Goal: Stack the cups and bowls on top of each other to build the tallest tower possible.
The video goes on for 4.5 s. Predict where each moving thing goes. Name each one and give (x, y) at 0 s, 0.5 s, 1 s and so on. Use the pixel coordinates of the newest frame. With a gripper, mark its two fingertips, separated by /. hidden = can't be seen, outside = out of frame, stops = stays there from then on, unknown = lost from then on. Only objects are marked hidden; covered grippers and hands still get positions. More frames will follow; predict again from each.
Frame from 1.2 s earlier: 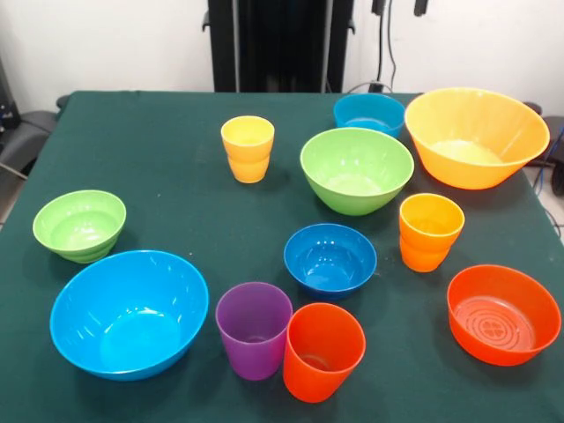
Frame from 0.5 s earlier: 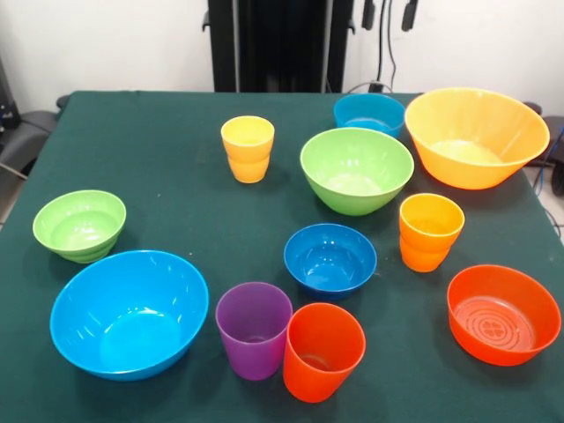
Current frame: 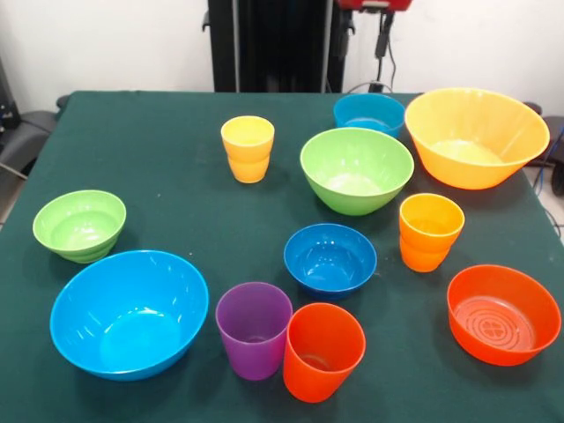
gripper: (377, 58)/(349, 57) (340, 60)/(313, 58) (318, 56)/(291, 53) (319, 65)/(292, 63) (317, 84)/(290, 82) (315, 91)/(288, 89) (314, 91)/(287, 90) (311, 95)/(283, 93) (311, 97)/(282, 95) (307, 85)/(276, 83)

